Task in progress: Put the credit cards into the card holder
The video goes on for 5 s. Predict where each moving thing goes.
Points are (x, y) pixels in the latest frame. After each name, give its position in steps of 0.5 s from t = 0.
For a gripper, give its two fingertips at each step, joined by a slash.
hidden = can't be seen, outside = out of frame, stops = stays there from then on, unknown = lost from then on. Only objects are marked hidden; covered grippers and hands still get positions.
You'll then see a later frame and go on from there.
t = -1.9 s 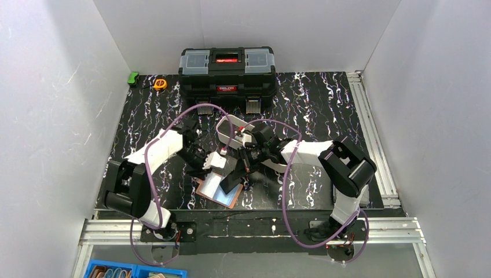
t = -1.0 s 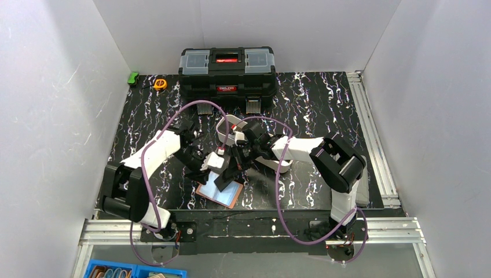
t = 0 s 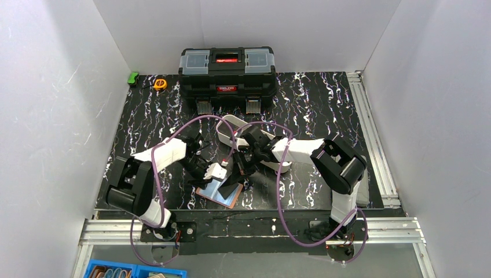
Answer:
right gripper: (232, 180)/(236, 183) (229, 180)/(233, 183) (226, 182)/(230, 184) (230, 186)/(234, 187) (234, 190)/(238, 191) (237, 193)/(241, 194) (235, 192)/(239, 194) (234, 193)/(239, 196) (235, 194)/(239, 196) (236, 193)/(241, 195) (233, 190)/(237, 193)

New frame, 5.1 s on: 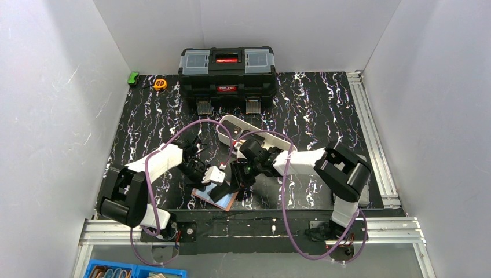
left gripper: (201, 190)/(205, 188) (201, 190)/(205, 188) (201, 190)/(205, 188) (201, 190)/(205, 188) (200, 183)/(204, 182) (199, 182)/(203, 181) (198, 186)/(202, 184) (198, 187)/(202, 186) (189, 177)/(193, 176) (172, 163)/(177, 162) (161, 154)/(166, 153)
right gripper: (232, 190)/(236, 192) (229, 188)/(234, 191) (227, 187)/(232, 188) (226, 185)/(231, 186) (231, 184)/(236, 186) (233, 187)/(239, 190) (231, 188)/(238, 191) (233, 188)/(239, 191) (234, 188)/(239, 190) (208, 196)/(213, 198) (193, 195)/(199, 198)

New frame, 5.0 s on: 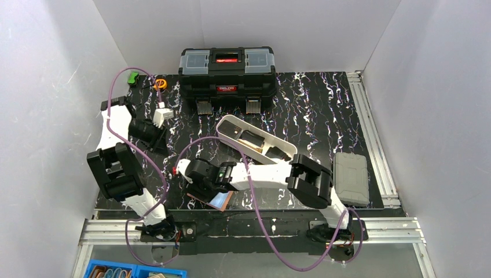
brown card holder with light blue sleeves: (210, 192) (209, 193) (219, 186) (222, 182) (223, 180) (223, 177) stops
left gripper: (161, 154)/(166, 153) (159, 153)/(164, 151) (162, 158)/(167, 156) (170, 163)/(175, 161) (180, 169)/(185, 167) (190, 174)/(195, 173) (195, 177)/(199, 176) stops
right gripper: (193, 195)/(199, 198) (192, 201)/(197, 204) (207, 195)/(212, 198) (216, 190)/(221, 193) (221, 186)/(226, 188) (226, 181)/(232, 183) (227, 179)/(233, 180) (225, 178)/(231, 179) (224, 177)/(230, 178) (223, 175)/(228, 177) (222, 171)/(228, 172)

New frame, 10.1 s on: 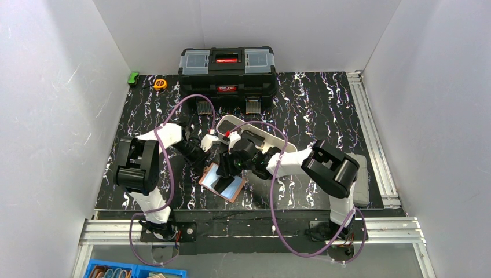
right gripper: (219, 174)/(225, 177) (230, 175)/(235, 177) (232, 181)/(237, 183) (232, 184)/(237, 186) (230, 181)/(235, 183) (231, 180)/(237, 183) (234, 183)/(239, 185) (234, 182)/(239, 184) (234, 176)/(239, 179) (232, 173)/(238, 175) (228, 173)/(233, 175)

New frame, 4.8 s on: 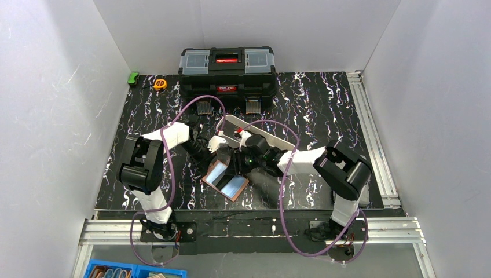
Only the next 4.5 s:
left gripper: (204, 171)/(208, 170) (204, 171)/(208, 170) (204, 171)/(208, 170) (204, 171)/(208, 170) (204, 171)/(208, 170) (204, 167)/(208, 165) (204, 151)/(210, 150) (205, 135)/(211, 134) (217, 125)/(224, 125) (236, 135)/(242, 135)
right gripper: (229, 172)/(234, 174) (227, 173)/(232, 176) (229, 179)/(234, 181) (229, 185)/(234, 187) (225, 182)/(230, 185) (226, 177)/(231, 179) (239, 164)/(244, 167) (251, 150)/(257, 154) (261, 144)/(266, 148) (264, 149)/(270, 153)

